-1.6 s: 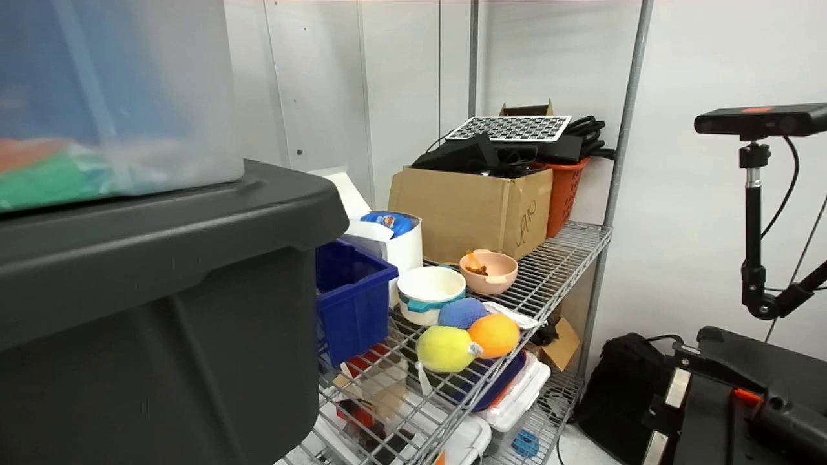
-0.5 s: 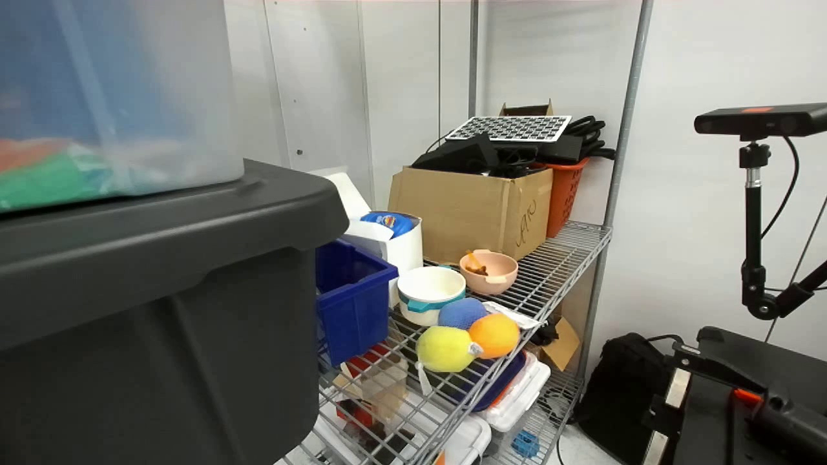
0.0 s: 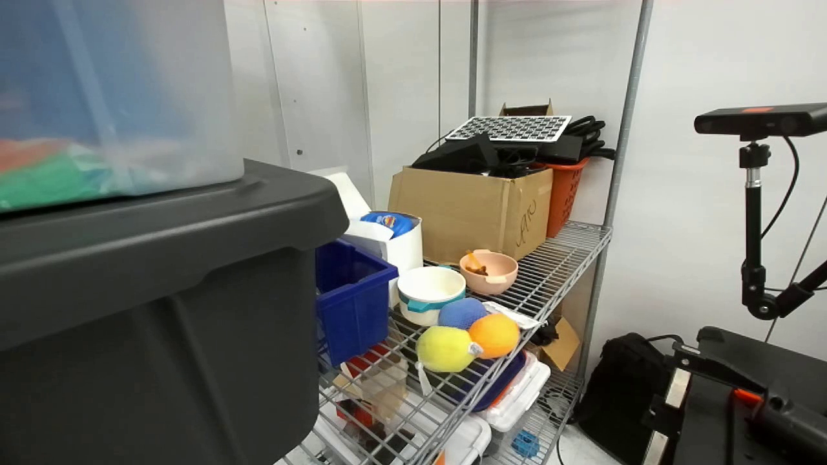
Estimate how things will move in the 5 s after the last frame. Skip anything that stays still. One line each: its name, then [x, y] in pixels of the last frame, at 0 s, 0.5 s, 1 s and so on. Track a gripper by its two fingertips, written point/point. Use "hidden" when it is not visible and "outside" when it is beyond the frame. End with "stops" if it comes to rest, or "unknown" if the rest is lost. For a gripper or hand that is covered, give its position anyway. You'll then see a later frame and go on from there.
gripper: outside outside outside [653, 106]/[642, 134] [629, 182]/[621, 215] [624, 185]/[619, 217] [624, 185]/[619, 217] [624, 185]/[619, 217] [624, 185]/[619, 217] [624, 187]/[619, 218] [625, 197]/[621, 230]

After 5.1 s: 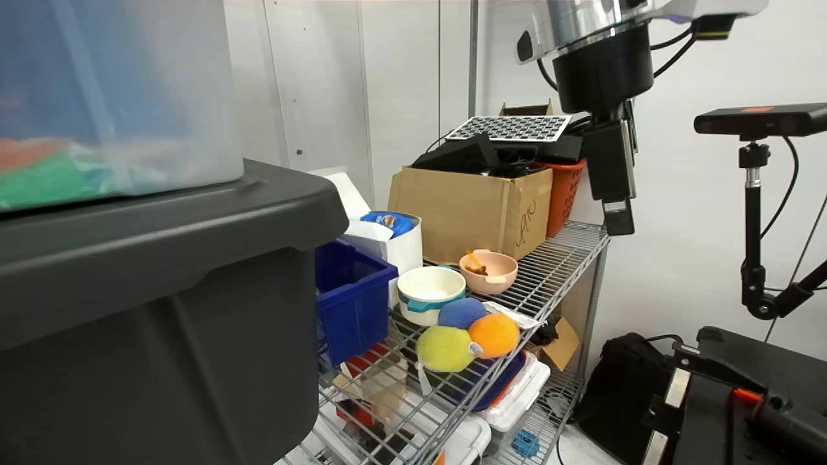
gripper: [625, 198]/[621, 231] [623, 196]/[618, 229] [618, 189]/[610, 219] [618, 189]/[610, 219] [618, 189]/[610, 219] [618, 189]/[610, 219] [618, 190]/[611, 220] [612, 183]/[602, 212] [609, 183]/[598, 211] [606, 191]/[594, 218] [605, 191]/[593, 218]

